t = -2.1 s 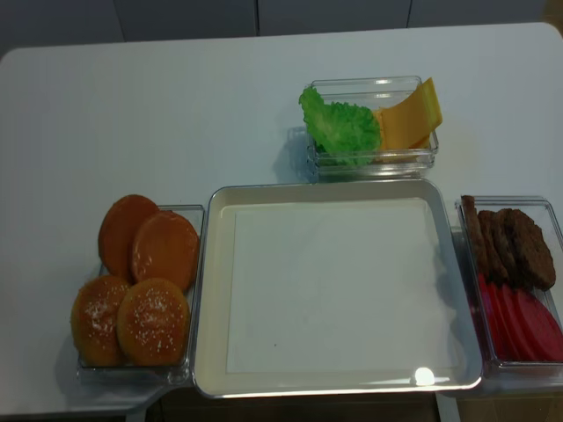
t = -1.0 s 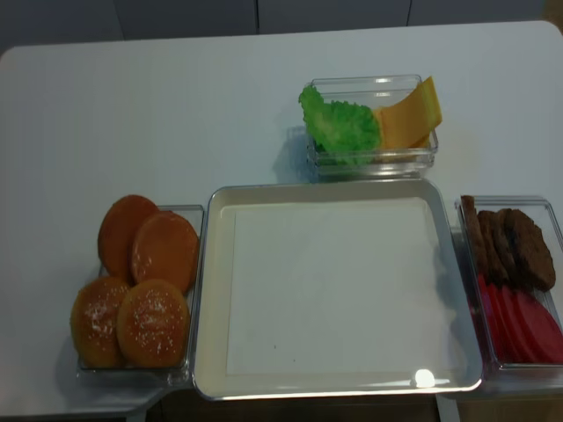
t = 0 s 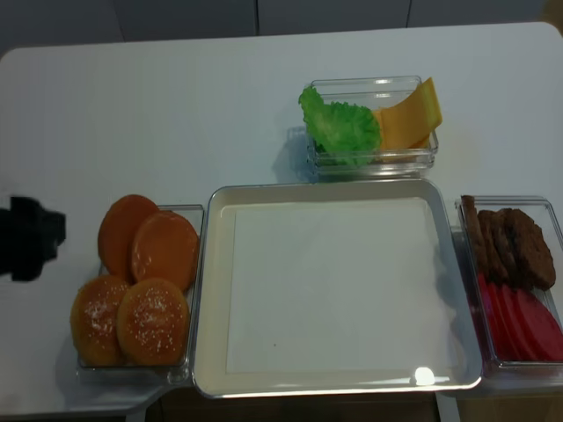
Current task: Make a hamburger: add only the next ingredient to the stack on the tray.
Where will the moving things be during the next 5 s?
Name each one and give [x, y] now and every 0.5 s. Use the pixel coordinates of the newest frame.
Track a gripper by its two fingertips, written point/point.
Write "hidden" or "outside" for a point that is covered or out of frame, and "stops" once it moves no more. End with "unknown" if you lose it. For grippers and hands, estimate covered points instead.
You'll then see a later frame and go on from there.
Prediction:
bottom bun: [128, 238] [128, 238] [128, 237] [128, 237] [128, 239] [128, 238] [127, 225] [120, 168] [138, 140] [239, 186] [293, 221]
bottom bun: [165, 252] [165, 252] [165, 252] [165, 252] [165, 252] [165, 252] [164, 252] [160, 259] [157, 265] stops
black robot gripper: [63, 229]/[51, 254] [107, 186]/[88, 202] [116, 184]/[97, 191] [118, 194]/[99, 192] [125, 216]/[106, 214] [123, 225]/[110, 225] [119, 212]/[111, 213] [109, 155]/[101, 158] [128, 127]/[119, 131] [249, 200]/[238, 198] [308, 239]/[300, 238]

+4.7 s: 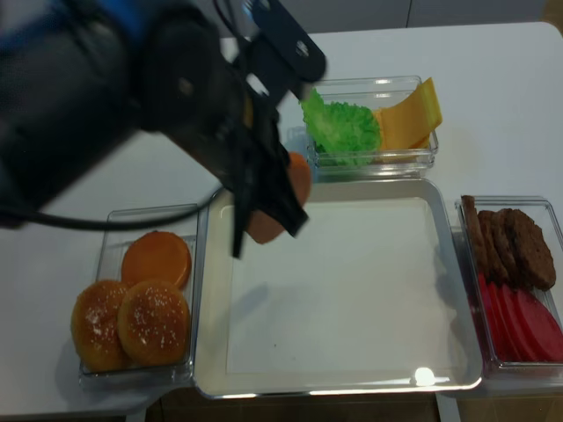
bottom bun: [276, 197] [303, 234] [329, 271] [336, 283] [338, 285] stops
black robot gripper: [299, 229]/[287, 223] [313, 244]/[307, 247] [327, 259]/[328, 270] [332, 267]/[334, 280] [333, 263]/[338, 287] [334, 259]/[345, 296] [316, 241]/[318, 273] [291, 216]/[278, 237] [265, 191]/[238, 201] outside outside

